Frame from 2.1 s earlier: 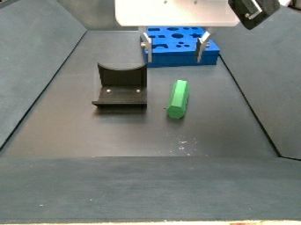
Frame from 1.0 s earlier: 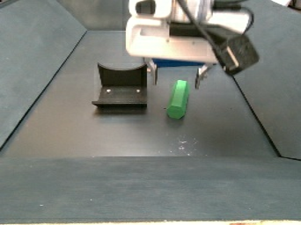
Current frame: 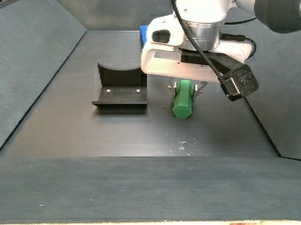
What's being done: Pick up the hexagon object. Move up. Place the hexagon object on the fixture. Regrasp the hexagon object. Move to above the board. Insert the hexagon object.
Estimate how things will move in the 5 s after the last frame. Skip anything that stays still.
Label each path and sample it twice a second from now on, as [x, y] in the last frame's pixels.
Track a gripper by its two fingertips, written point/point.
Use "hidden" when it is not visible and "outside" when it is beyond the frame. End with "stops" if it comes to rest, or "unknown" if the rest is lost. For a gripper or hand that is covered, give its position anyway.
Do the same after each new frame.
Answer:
green hexagonal peg: [183, 99] [182, 98] [183, 98] [186, 85] [188, 66] [189, 44] [180, 27] [163, 26] [148, 26] [135, 27] [126, 36]
gripper: [175, 98]/[190, 100] [175, 97]/[190, 99] [176, 98]/[191, 100] [177, 82]/[193, 84] [179, 65]/[196, 67] [183, 38]/[202, 41] [168, 27]/[186, 29] [150, 26]/[168, 28] [137, 26]/[154, 28] [124, 29]/[143, 30] [111, 29]/[131, 29]

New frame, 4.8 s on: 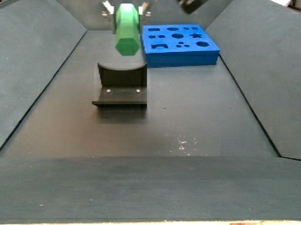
green hexagonal peg: [127, 29] [124, 47] [122, 65] [122, 78] stops
gripper: [116, 30]/[136, 30] [110, 35]/[129, 34] [113, 64]/[130, 63] [113, 80]/[128, 80] [104, 81]/[138, 81] [98, 59]/[136, 58] [94, 35]/[135, 34] [98, 8]/[137, 5] stops

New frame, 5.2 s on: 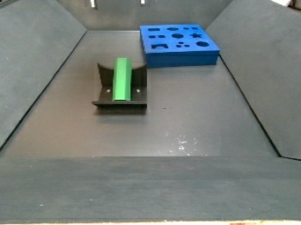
green hexagonal peg: [122, 79] [122, 79] [122, 79] [122, 79] [122, 79] [122, 79] [122, 77] [119, 62] [116, 40] [111, 18] [107, 0]
gripper: [99, 8]/[140, 6] [98, 6]/[141, 4] [100, 17]/[142, 14] [106, 49]/[143, 46] [107, 69]/[142, 66] [107, 77]/[141, 74] [115, 74]/[131, 72] [111, 58]/[128, 55] [106, 32]/[126, 28] outside outside

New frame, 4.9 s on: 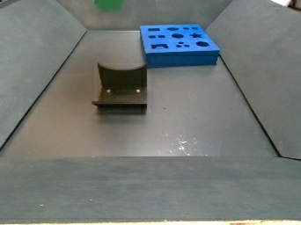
green hexagonal peg: [107, 0] hidden hidden hidden hidden hidden hidden hidden [182, 0] [187, 5] [195, 14]
gripper: outside outside outside outside outside outside outside outside outside outside [188, 6]/[201, 6]

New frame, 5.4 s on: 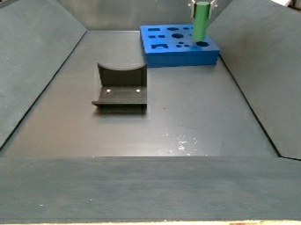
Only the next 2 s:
green hexagonal peg: [201, 21] [202, 23] [204, 29] [205, 33] [205, 36]
gripper: [194, 15]/[206, 16] [197, 19]/[209, 20] [198, 24]/[210, 25] [199, 28]/[211, 29] [198, 31]/[210, 34]

